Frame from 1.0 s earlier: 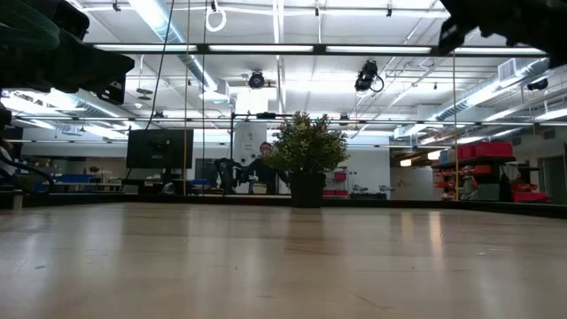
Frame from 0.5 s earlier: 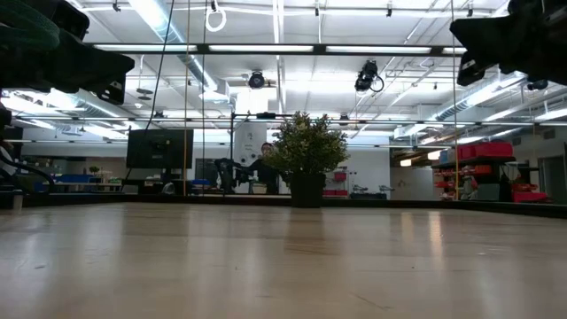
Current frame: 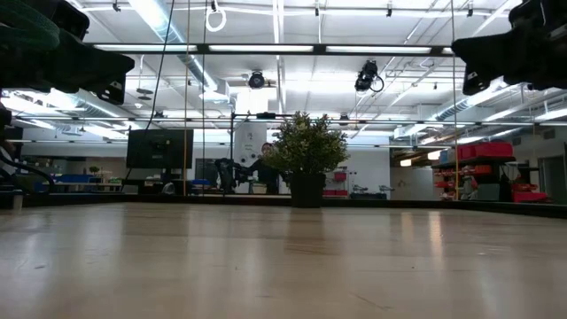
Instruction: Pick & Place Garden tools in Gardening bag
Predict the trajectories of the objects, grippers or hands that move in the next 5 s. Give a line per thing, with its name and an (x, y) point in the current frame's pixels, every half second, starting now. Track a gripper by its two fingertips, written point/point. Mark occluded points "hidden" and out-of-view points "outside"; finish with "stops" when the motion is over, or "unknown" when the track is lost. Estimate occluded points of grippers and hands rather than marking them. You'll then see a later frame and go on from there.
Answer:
robot's right gripper: (455, 43)/(453, 45) (458, 67)/(456, 69) (453, 74)/(452, 75) stops

